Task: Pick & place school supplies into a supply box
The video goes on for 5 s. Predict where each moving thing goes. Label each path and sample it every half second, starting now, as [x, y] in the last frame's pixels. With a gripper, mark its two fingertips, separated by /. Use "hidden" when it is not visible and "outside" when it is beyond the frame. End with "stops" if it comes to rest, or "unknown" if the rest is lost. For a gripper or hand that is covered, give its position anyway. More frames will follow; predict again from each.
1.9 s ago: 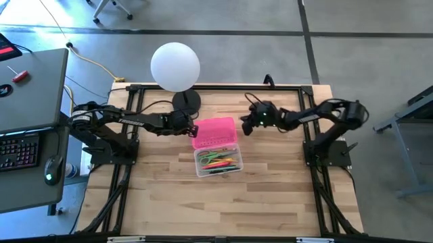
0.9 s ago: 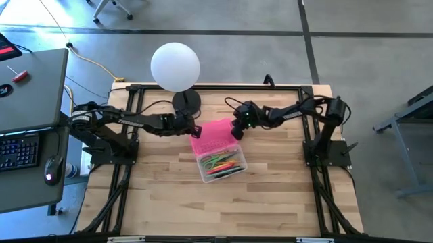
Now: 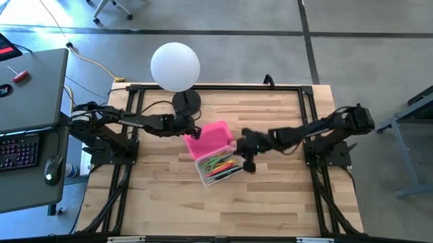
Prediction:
clear supply box with pink lid: [215, 153] [216, 155] [218, 156] [220, 158] [222, 159] [223, 159] [223, 159] [223, 159] [224, 159] [223, 162] [221, 170]
robot's left gripper: [192, 125]/[193, 125] [194, 130]/[195, 130] [203, 131]/[203, 132] [210, 129]/[210, 129] [212, 130]/[213, 130] [189, 132]/[191, 133] [188, 142]/[188, 142] [193, 145]/[193, 145] [196, 145]/[197, 145] [201, 142]/[201, 142] [204, 141]/[205, 141]
robot's right gripper: [233, 152]/[233, 152] [236, 174]/[236, 174] [236, 177]/[236, 177] [237, 173]/[237, 173] [236, 168]/[236, 168] [245, 143]/[245, 143] [248, 134]/[248, 134] [246, 135]/[246, 135] [243, 132]/[243, 132] [239, 135]/[239, 135] [237, 140]/[237, 140]

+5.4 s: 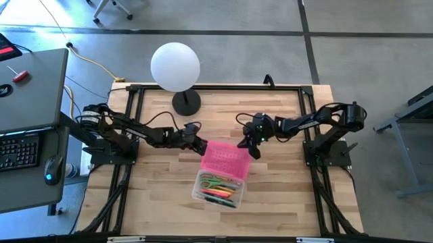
clear supply box with pink lid: [222, 175] [221, 176] [218, 180] [218, 182] [218, 182] [218, 182] [215, 180] [211, 166] [210, 162] stops
robot's left gripper: [207, 141]/[208, 142] [208, 141]/[209, 141] [209, 137]/[210, 138] [204, 159]/[204, 159] [191, 210]/[191, 210] [196, 209]/[196, 209] [198, 202]/[198, 203] [197, 197]/[198, 198] [198, 194]/[198, 195] [197, 191]/[197, 192] [196, 188]/[197, 189]
robot's right gripper: [237, 147]/[237, 147] [244, 149]/[244, 149] [242, 157]/[242, 157] [242, 150]/[242, 150] [244, 152]/[244, 152] [247, 164]/[247, 164] [243, 163]/[243, 163] [237, 158]/[237, 158] [239, 134]/[239, 134] [230, 140]/[230, 140] [226, 144]/[226, 144]

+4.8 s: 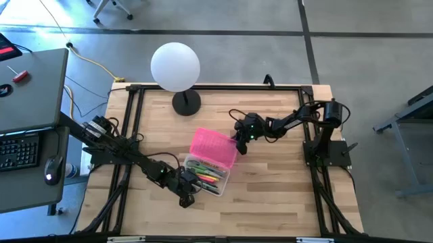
clear supply box with pink lid: [209, 162] [208, 163] [204, 165] [205, 166] [206, 167] [207, 168] [214, 169] [221, 166] [221, 162] stops
robot's left gripper: [196, 189]/[197, 189] [197, 185]/[198, 186] [200, 183]/[200, 184] [201, 194]/[202, 195] [200, 174]/[200, 174] [200, 173]/[200, 173] [211, 175]/[211, 175] [218, 171]/[218, 171] [218, 169]/[218, 170] [217, 165]/[217, 167] [185, 147]/[185, 148]
robot's right gripper: [228, 144]/[228, 144] [225, 155]/[225, 155] [220, 155]/[220, 155] [223, 146]/[223, 146] [223, 160]/[223, 160] [226, 172]/[226, 172] [224, 174]/[224, 174] [229, 164]/[229, 164] [229, 163]/[229, 163] [229, 162]/[229, 162] [264, 140]/[264, 140]

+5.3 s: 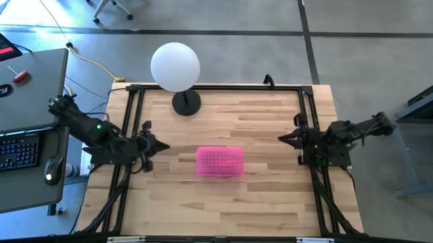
robot's left gripper: [170, 145]/[171, 147] [164, 149]/[164, 150] [166, 149]/[166, 150] [167, 154]/[167, 156] stops
robot's right gripper: [277, 139]/[277, 139] [280, 149]/[280, 149] [275, 144]/[275, 144] stops

